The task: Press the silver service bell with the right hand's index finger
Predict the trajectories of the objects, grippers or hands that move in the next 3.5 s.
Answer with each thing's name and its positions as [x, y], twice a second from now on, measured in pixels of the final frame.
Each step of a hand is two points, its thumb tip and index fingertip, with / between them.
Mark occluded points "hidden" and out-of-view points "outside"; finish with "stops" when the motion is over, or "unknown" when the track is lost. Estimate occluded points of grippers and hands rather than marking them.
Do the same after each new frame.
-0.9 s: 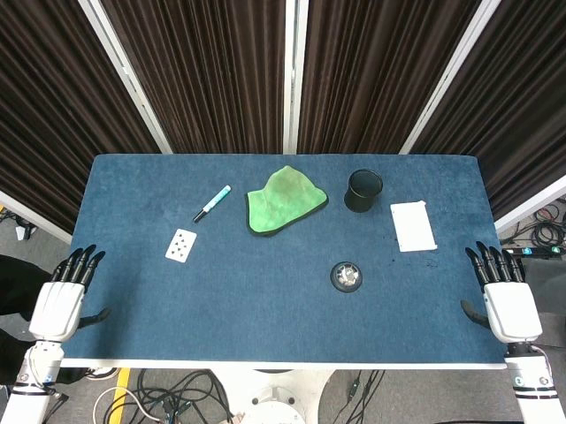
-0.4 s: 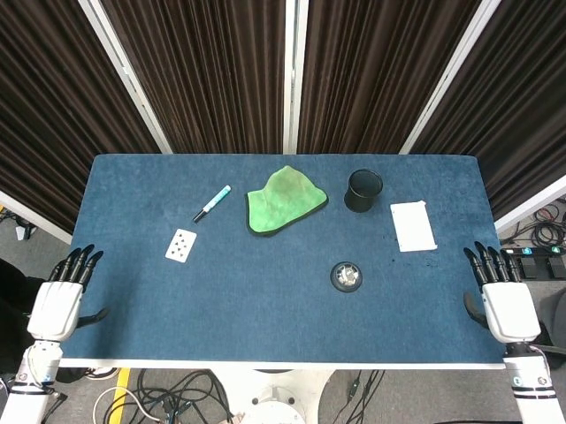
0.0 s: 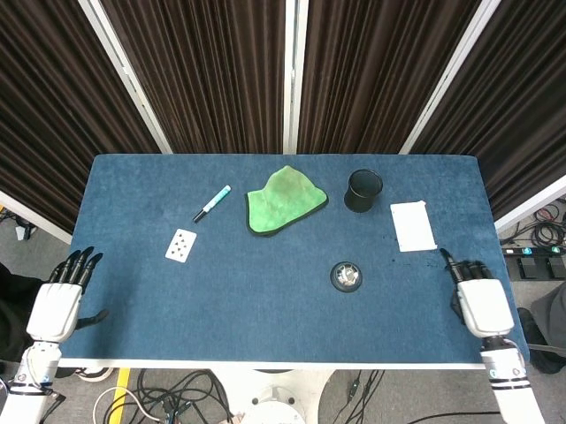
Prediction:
left robot hand: [107, 312]/[101, 254] [101, 309]/[94, 252] [96, 310]/[87, 253] [90, 310]/[81, 252] [90, 310]/[80, 252] [89, 310]/[80, 252] [93, 310]/[83, 252] [97, 310]/[88, 252]
right robot hand: [456, 293]/[442, 250] [389, 299]/[366, 272] [379, 299]/[355, 272] [372, 295]/[352, 270] [372, 297]/[352, 273] [371, 296]/[350, 271] [388, 286]/[365, 258] [456, 281]/[444, 237]

